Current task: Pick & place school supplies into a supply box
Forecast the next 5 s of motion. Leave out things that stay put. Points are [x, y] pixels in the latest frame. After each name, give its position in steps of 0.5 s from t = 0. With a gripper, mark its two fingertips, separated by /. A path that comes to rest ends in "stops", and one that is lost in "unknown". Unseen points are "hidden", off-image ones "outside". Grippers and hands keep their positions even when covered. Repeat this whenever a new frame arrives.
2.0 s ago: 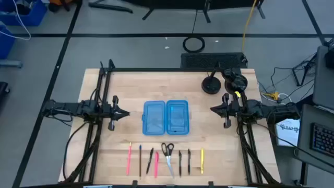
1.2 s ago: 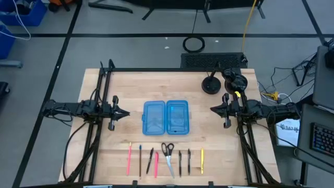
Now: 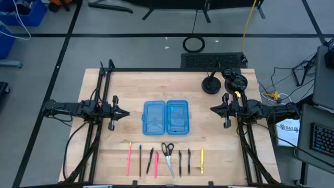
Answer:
robot's left gripper: [130, 113]/[130, 115] [130, 113]/[130, 115] [130, 112]/[130, 114] [128, 110]/[128, 111] [132, 105]/[132, 106] [136, 125]/[136, 125] [128, 142]/[128, 142] [128, 139]/[128, 139] [126, 141]/[130, 142] [129, 143]/[135, 145] [129, 145]/[132, 146]

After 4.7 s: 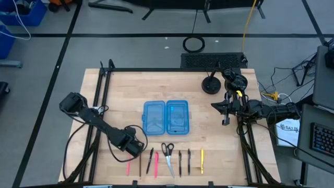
pink pencil: [129, 159] [129, 156] [130, 153] [149, 137] [169, 118] [175, 116] [173, 115] [171, 115] [172, 118] stops
robot's left gripper: [128, 145]/[133, 147] [130, 145]/[131, 145] [134, 141]/[134, 141] [149, 125]/[149, 125] [171, 102]/[172, 102] [177, 105]/[178, 105] [172, 104]/[173, 104] [172, 105]/[173, 105] [172, 108]/[173, 108] [172, 111]/[175, 111] [174, 109]/[178, 110]

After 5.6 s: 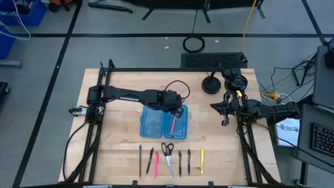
robot's left gripper: [171, 106]/[176, 109] [144, 93]/[146, 95] [139, 108]/[139, 108] [142, 121]/[142, 121] [134, 138]/[134, 138] [134, 148]/[134, 148] [136, 144]/[143, 146] [135, 144]/[143, 146] [136, 146]/[144, 148] [138, 146]/[140, 147] [140, 147]/[141, 147]

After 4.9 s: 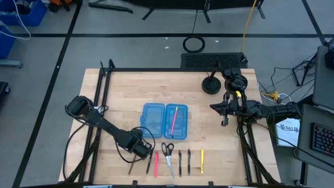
dark pencil with blue eraser: [135, 160] [141, 158] [161, 136] [173, 118] [174, 119] [172, 119] [171, 121] stops
robot's left gripper: [140, 146]/[141, 147] [146, 144]/[147, 144] [164, 121]/[165, 121] [176, 107]/[176, 107] [176, 106]/[176, 107] [174, 108]/[175, 108] [174, 110]/[174, 110] [173, 110]/[174, 111] [174, 110]/[178, 111] [176, 116]/[176, 118] [158, 114]/[158, 114]

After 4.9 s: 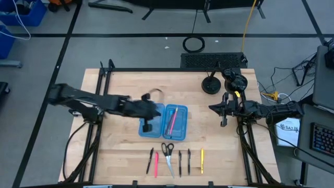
robot's left gripper: [161, 113]/[161, 114] [146, 112]/[146, 112] [142, 109]/[142, 109] [140, 107]/[140, 108] [140, 109]/[140, 110] [140, 109]/[140, 110] [140, 109]/[140, 110] [140, 109]/[140, 110] [140, 109]/[140, 110] [140, 107]/[141, 108] [143, 111]/[143, 112]

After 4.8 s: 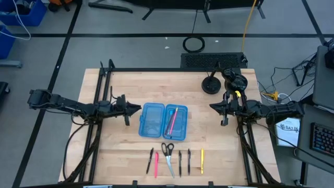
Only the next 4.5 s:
yellow highlighter: [202, 161] [202, 161] [202, 161] [202, 161] [202, 161] [202, 161] [202, 161] [202, 160] [201, 156] [200, 151]
robot's left gripper: [141, 107]/[142, 108] [134, 105]/[134, 105] [132, 107]/[132, 108] [131, 105]/[131, 105] stops
robot's right gripper: [209, 106]/[209, 106] [209, 106]/[209, 106] [207, 108]/[207, 108] [194, 135]/[194, 135] [203, 152]/[203, 152] [199, 155]/[203, 154] [198, 153]/[206, 153] [204, 156]/[210, 155] [207, 157]/[208, 157] [199, 152]/[200, 151]

